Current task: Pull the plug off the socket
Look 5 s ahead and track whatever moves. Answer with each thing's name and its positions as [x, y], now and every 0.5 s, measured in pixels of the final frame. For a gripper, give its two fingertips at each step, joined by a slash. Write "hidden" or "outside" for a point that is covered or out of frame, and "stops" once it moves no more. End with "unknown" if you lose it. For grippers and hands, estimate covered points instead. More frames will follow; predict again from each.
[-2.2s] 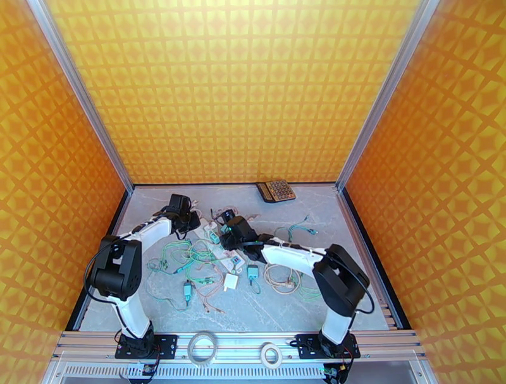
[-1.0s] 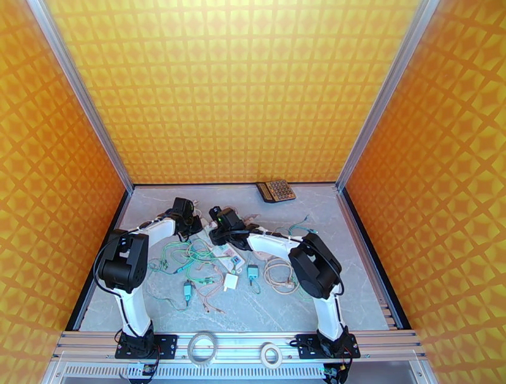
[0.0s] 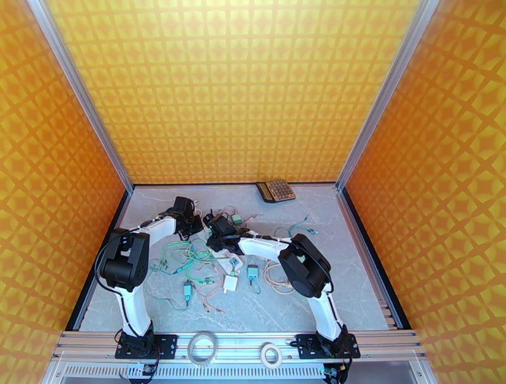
teal charger plug: hidden hidden hidden [213, 235] [217, 226] [218, 230] hidden hidden hidden [176, 278] [176, 279]
left gripper: [195, 229]/[203, 224] [195, 229]/[203, 224] [196, 229]/[204, 224] [196, 229]/[204, 224] [195, 226]/[202, 219] [191, 222]/[198, 215] stops
right gripper: [207, 243]/[216, 236] [207, 244]/[216, 237] [207, 240]/[216, 233] [210, 239]/[218, 232] [212, 232]/[222, 223] [213, 236]/[223, 228] [209, 248]/[217, 240] [196, 265]/[203, 257] [180, 279]/[187, 270] [178, 279]/[187, 269] [197, 264]/[206, 253]

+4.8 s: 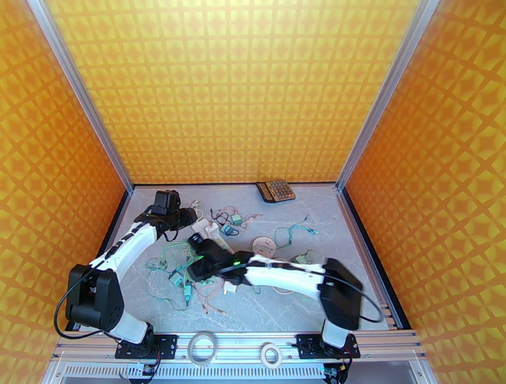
white square adapter: [231, 284] [231, 284] [231, 284] [231, 284] [231, 286] [232, 288] [235, 293] stops
left gripper: [190, 223]/[196, 216] [191, 226]/[198, 219] [194, 232]/[202, 226] [194, 230]/[201, 224] [194, 228]/[202, 222] [195, 227]/[203, 221] [198, 230]/[206, 224] [198, 231]/[206, 225] [198, 231]/[206, 225] [196, 224]/[204, 217] [190, 216]/[196, 207]
right gripper: [187, 273]/[196, 261] [211, 250]/[221, 241] [215, 237]/[223, 227] [207, 237]/[217, 227] [205, 235]/[215, 227] [208, 236]/[217, 229] [210, 239]/[218, 232] [209, 239]/[217, 232] [207, 233]/[215, 226] [205, 233]/[214, 226] [199, 236]/[208, 229]

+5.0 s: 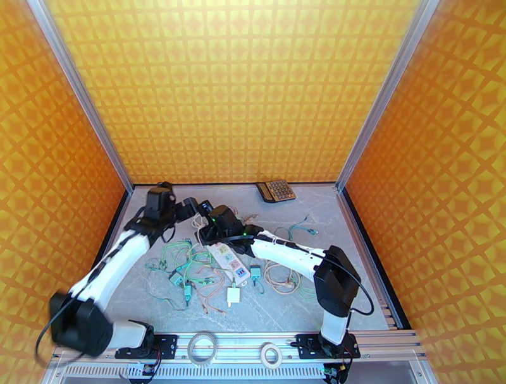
left gripper: [190, 216]/[196, 207] [180, 229]/[185, 220] [179, 237]/[184, 228] [179, 238]/[184, 229] [179, 238]/[184, 229] [179, 239]/[184, 231] [179, 239]/[185, 230] [180, 237]/[186, 228] [163, 230]/[177, 226] [147, 228]/[170, 227] [142, 232]/[170, 230]
right gripper: [199, 236]/[208, 229] [185, 235]/[194, 228] [179, 236]/[189, 230] [181, 238]/[190, 232] [184, 238]/[194, 231] [187, 239]/[197, 231] [207, 237]/[219, 229] [255, 234]/[284, 231] [286, 236]/[320, 236] [294, 237]/[326, 238] [295, 235]/[326, 236]

